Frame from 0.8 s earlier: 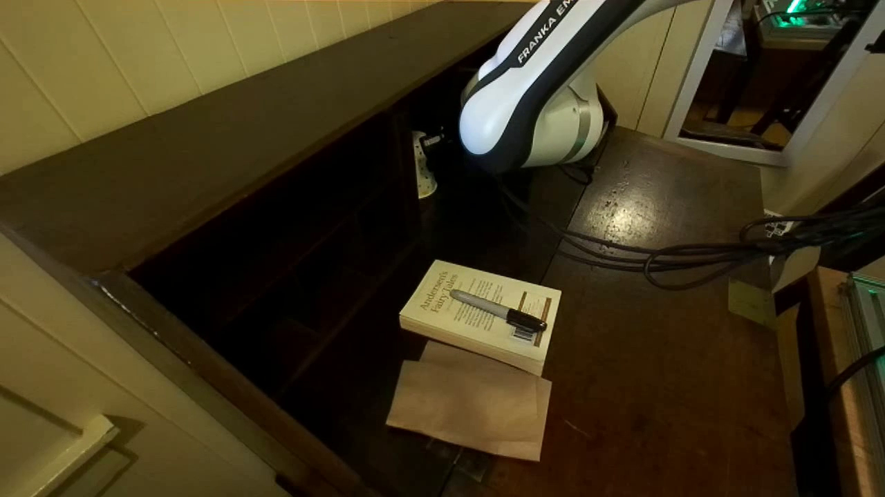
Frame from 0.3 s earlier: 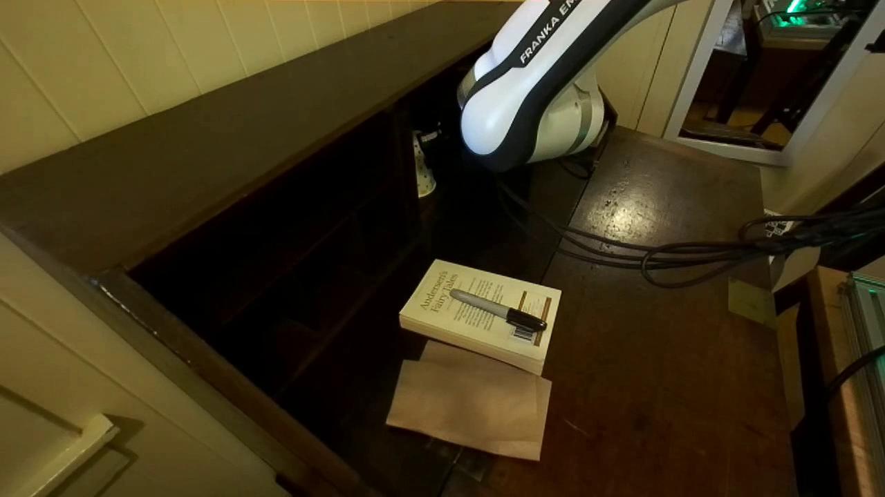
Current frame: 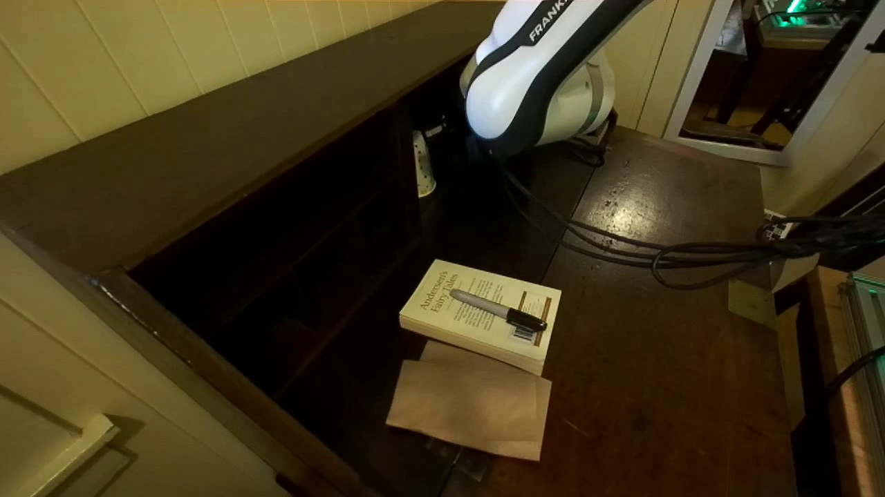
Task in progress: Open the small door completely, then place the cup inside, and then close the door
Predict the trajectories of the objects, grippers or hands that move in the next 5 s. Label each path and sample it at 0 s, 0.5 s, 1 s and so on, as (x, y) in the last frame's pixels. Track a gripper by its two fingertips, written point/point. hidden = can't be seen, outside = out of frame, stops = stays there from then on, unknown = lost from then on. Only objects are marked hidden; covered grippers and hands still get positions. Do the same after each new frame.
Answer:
gripper: (434, 160)/(433, 160) (458, 156)/(458, 156) (468, 140)/(468, 140) (486, 111)/(478, 114) (510, 87)/(477, 92) (537, 75)/(490, 81) (557, 52)/(511, 59) (566, 29)/(526, 41) (560, 24)/(525, 37) (552, 56)/(521, 69) (543, 71)/(517, 82)

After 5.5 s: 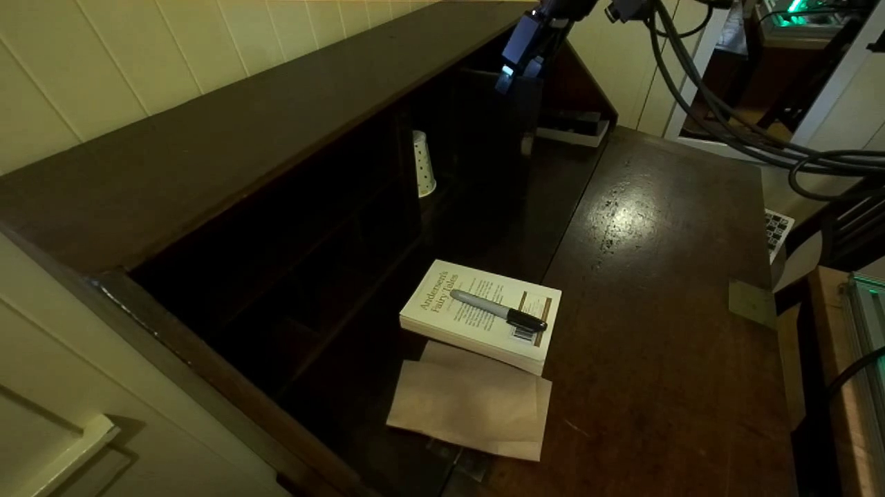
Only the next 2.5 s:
small dark wooden door: (495, 130) (475, 139) (455, 145) stops
gripper: (525, 84)/(502, 91) (492, 108)/(470, 112) (456, 116)/(429, 116) (447, 117)/(419, 118) (447, 105)/(411, 101) (478, 97)/(437, 98)

